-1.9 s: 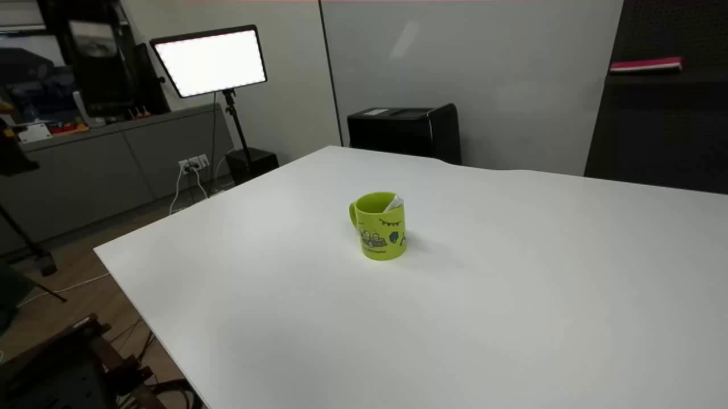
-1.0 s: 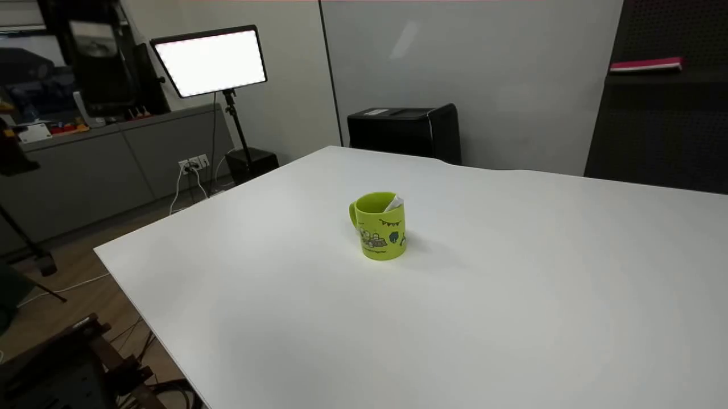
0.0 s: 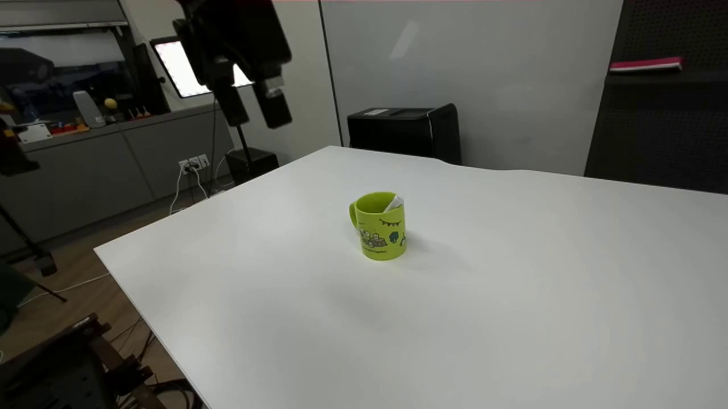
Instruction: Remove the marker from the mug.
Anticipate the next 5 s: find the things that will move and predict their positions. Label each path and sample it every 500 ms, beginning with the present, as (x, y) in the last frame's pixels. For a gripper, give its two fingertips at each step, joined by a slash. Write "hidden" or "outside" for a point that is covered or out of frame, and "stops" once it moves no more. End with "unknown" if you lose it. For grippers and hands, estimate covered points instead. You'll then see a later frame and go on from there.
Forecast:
gripper: (280, 123)/(242, 122) (375, 125)/(332, 116) (421, 138)/(385, 123) (412, 163)/(385, 147) (402, 182)/(377, 165) (409, 195)/(385, 175) (401, 201)/(383, 174) (409, 208)/(390, 179) (414, 218)/(394, 187) (412, 225)/(392, 196) (416, 223)/(395, 194)

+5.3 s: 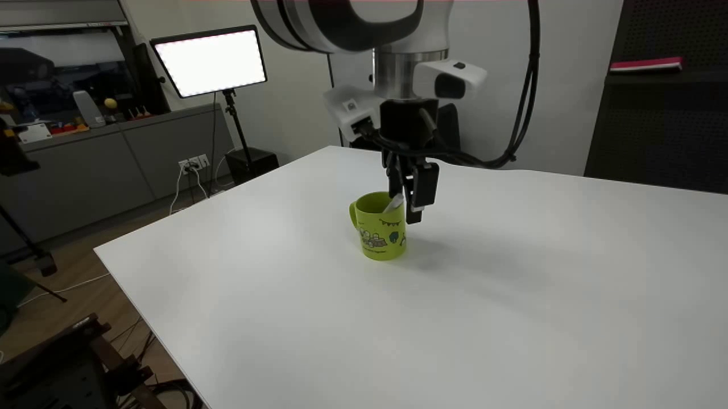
green patterned mug: (380, 226) (385, 228) (387, 228) (386, 227) (385, 225) (384, 225) (384, 225) (386, 226) (389, 231) (394, 236) (394, 236)
white marker with blue cap: (382, 218) (385, 220) (386, 220) (384, 220) (383, 219) (382, 219) (382, 219) (384, 220) (389, 224) (395, 228) (398, 218)
gripper: (414, 222)/(397, 198) (410, 217)/(404, 209) (415, 232)/(412, 228) (420, 230)/(401, 214) (419, 220)/(391, 200) (415, 212)/(389, 194) (413, 214)/(390, 195) (409, 220)/(390, 199) (406, 220)/(395, 208) (406, 219)/(401, 213) (408, 203)/(404, 199)

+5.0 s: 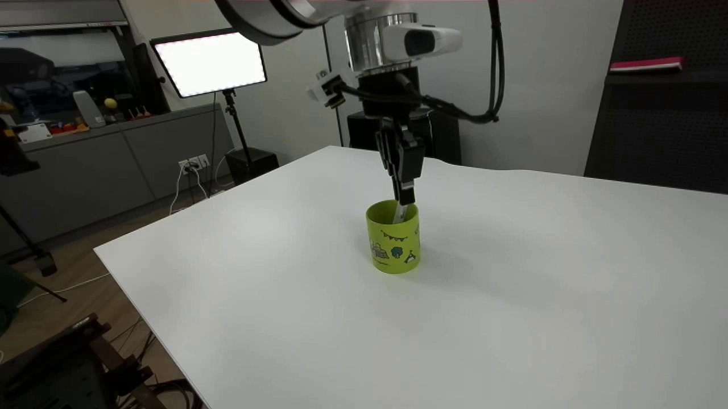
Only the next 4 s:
white marker with blue cap: (398, 218) (390, 193) (383, 168) (373, 152) (354, 173) (336, 195) (320, 215) (306, 246) (284, 286)
gripper: (408, 203)/(404, 199) (410, 164)/(406, 162) (402, 115)/(398, 114) (365, 118)/(361, 118) (333, 144)/(329, 143) (322, 166)/(318, 165) (318, 186)/(315, 184) (325, 190)/(310, 185) (328, 179)/(303, 172)

